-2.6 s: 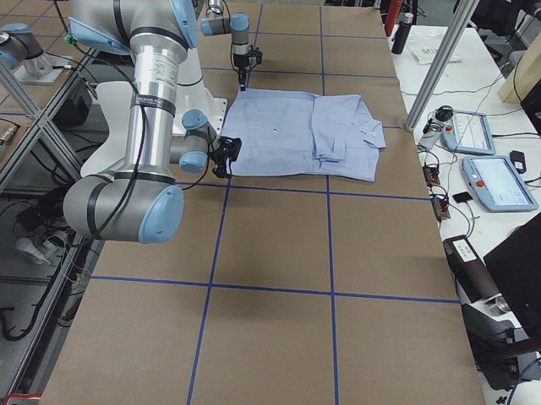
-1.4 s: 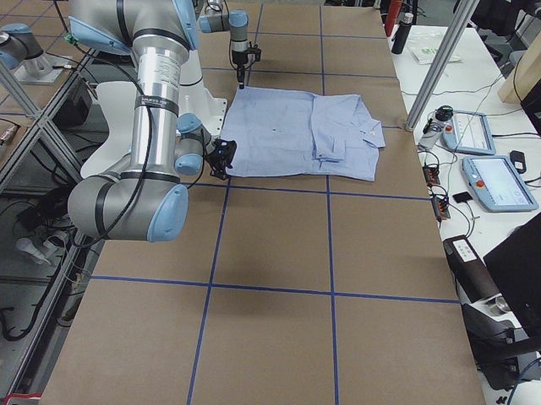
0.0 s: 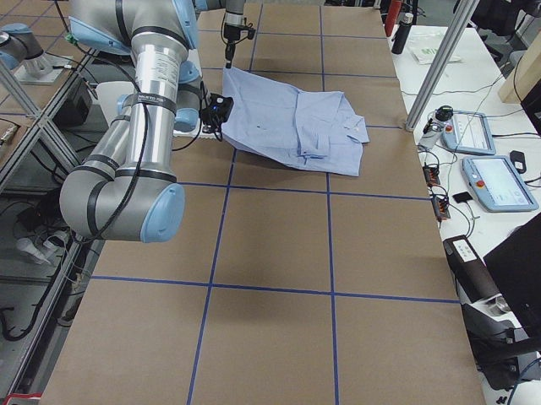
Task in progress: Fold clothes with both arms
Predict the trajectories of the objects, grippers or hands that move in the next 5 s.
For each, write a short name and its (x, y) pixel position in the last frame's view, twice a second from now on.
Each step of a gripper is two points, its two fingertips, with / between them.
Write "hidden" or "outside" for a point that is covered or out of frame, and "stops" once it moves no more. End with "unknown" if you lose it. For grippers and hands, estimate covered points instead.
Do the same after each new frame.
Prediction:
robot's left gripper: (229, 70)/(229, 70) (220, 46)/(220, 46) (259, 64)/(259, 65) (291, 56)/(291, 56) (311, 64)/(311, 64) (322, 80)/(322, 80) (327, 83)/(327, 83) (328, 80)/(328, 82) (318, 71)/(314, 77) (300, 75)/(295, 78) (287, 84)/(283, 88)
robot's right gripper: (220, 131)/(220, 132) (214, 107)/(213, 107) (253, 120)/(253, 120) (285, 120)/(285, 120) (309, 119)/(309, 119) (318, 143)/(318, 143) (320, 153)/(320, 153) (323, 150)/(321, 155) (323, 135)/(321, 152) stops

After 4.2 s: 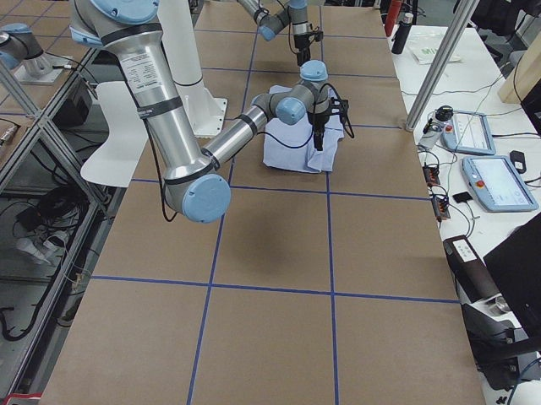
light blue shirt: (301, 131) (301, 131) (301, 131) (301, 131) (301, 130) (303, 127) (309, 117) (315, 107) (319, 103) stops
robot's left gripper: (308, 71)/(304, 75) (293, 80)/(289, 83) (284, 87)/(279, 90) (278, 90)/(274, 93) (277, 92)/(274, 95) (274, 89)/(274, 89) (286, 76)/(286, 76) (326, 70)/(326, 70) (355, 73)/(355, 74) (357, 64)/(353, 70) (344, 54)/(338, 61)
robot's right gripper: (322, 133)/(320, 150) (322, 131)/(320, 149) (322, 131)/(320, 149) (322, 131)/(320, 149) (322, 130)/(319, 147) (321, 130)/(319, 147) (321, 129)/(319, 147) (319, 125)/(317, 143) (315, 119)/(312, 137) (313, 110)/(309, 127) (312, 92)/(308, 106)

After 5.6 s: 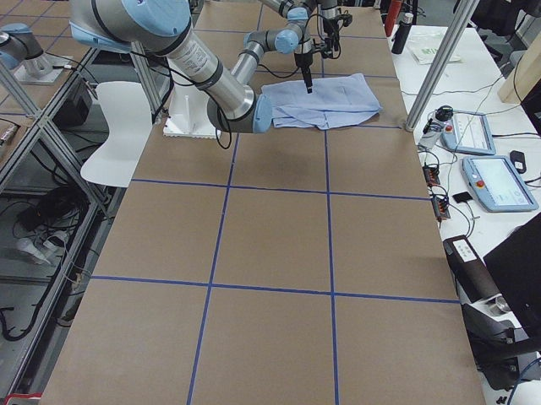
robot's left gripper: (336, 53)/(331, 59) (333, 52)/(327, 58) (332, 52)/(326, 58) (332, 52)/(326, 58) (332, 53)/(326, 58) (332, 53)/(326, 58) (332, 52)/(326, 58) (325, 54)/(322, 58) (296, 62)/(295, 65) (275, 77)/(278, 81) (271, 84)/(274, 88)
robot's right gripper: (306, 84)/(309, 93) (295, 90)/(303, 94) (289, 100)/(299, 100) (289, 106)/(299, 106) (290, 112)/(300, 111) (302, 123)/(313, 122) (307, 129)/(319, 130) (310, 114)/(318, 123) (308, 111)/(308, 127) (305, 108)/(302, 124) (305, 108)/(302, 124)

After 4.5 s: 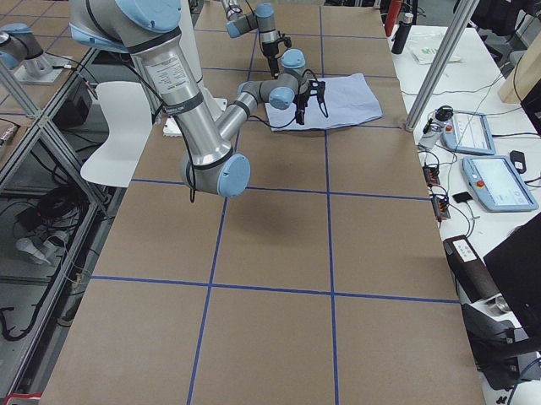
robot's left gripper: (275, 77)/(277, 82) (271, 84)/(274, 88) (269, 86)/(271, 90) stops
robot's right gripper: (305, 108)/(302, 124) (305, 108)/(302, 124) (305, 108)/(302, 124) (304, 107)/(302, 124) (300, 107)/(296, 123) (286, 109)/(276, 122) (282, 110)/(271, 121) stops

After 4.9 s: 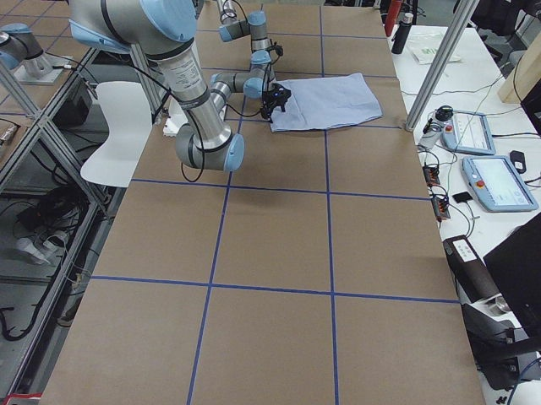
light blue shirt: (322, 103) (323, 103) (317, 105) (307, 107) (296, 110) (293, 111) (293, 111) (294, 111) (296, 112) (299, 113) (301, 114)
robot's left gripper: (267, 89)/(267, 90) (267, 89)/(267, 90) (267, 89)/(267, 90) (264, 88)/(264, 88) (255, 77)/(255, 77) (241, 68)/(241, 68) (255, 67)/(255, 67) (277, 63)/(277, 64) (295, 71)/(295, 71) (304, 79)/(304, 79) (309, 81)/(309, 81)
robot's right gripper: (283, 112)/(272, 123) (283, 113)/(274, 120) (279, 114)/(278, 115) (278, 110)/(277, 111) (255, 104)/(254, 104) (240, 95)/(239, 96) (261, 92)/(261, 93) (284, 91)/(284, 92) (306, 98)/(306, 98) (313, 106)/(313, 106) (319, 103)/(318, 104)

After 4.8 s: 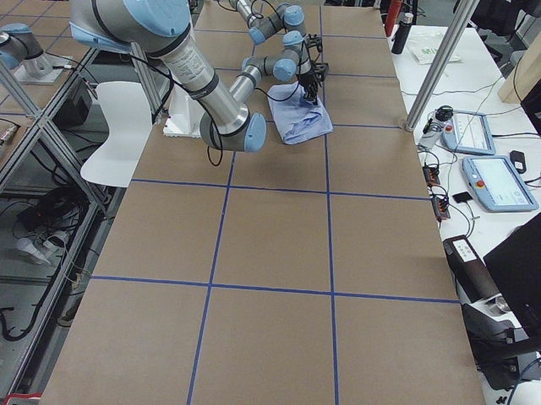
robot's left gripper: (307, 81)/(307, 82) (312, 79)/(312, 79) (315, 69)/(315, 76) (320, 46)/(316, 54) (323, 21)/(315, 30) (318, 1)/(310, 9) outside/(303, 1) outside outside stops
robot's right gripper: (316, 104)/(316, 105) (322, 102)/(321, 105) (327, 87)/(323, 99) (326, 91)/(323, 104) (322, 122)/(324, 137) (312, 184)/(319, 204) (279, 237)/(286, 263) (269, 247)/(272, 276) (276, 251)/(278, 279) stops

